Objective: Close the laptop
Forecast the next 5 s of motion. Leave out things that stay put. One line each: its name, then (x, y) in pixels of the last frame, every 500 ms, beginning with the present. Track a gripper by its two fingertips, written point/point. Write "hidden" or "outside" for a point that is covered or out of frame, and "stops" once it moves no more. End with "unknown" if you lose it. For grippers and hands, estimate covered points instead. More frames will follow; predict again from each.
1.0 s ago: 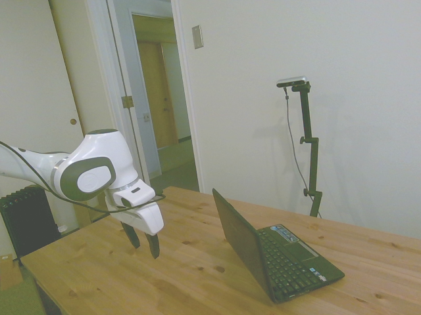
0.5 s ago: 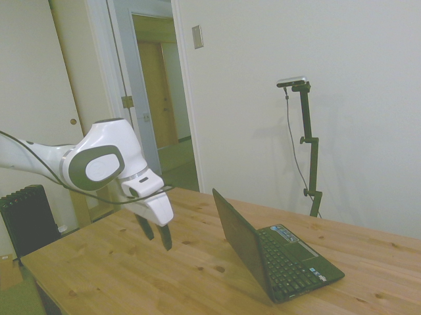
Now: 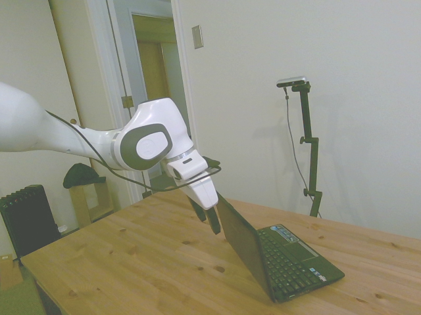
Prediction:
black laptop: (272, 254) (272, 254) (272, 254) (272, 253) (274, 251) (277, 249) (282, 251) (281, 250) (281, 250) (281, 250) (284, 258)
robot gripper: (203, 221)/(217, 234) (210, 222)/(220, 231) (218, 223)/(223, 227) (230, 224)/(232, 225) (247, 226)/(250, 227) (270, 228)/(272, 230) (307, 256)/(309, 257) (309, 257)/(311, 258) (273, 234)/(276, 236) (299, 236)/(302, 238) (304, 249)/(307, 250)

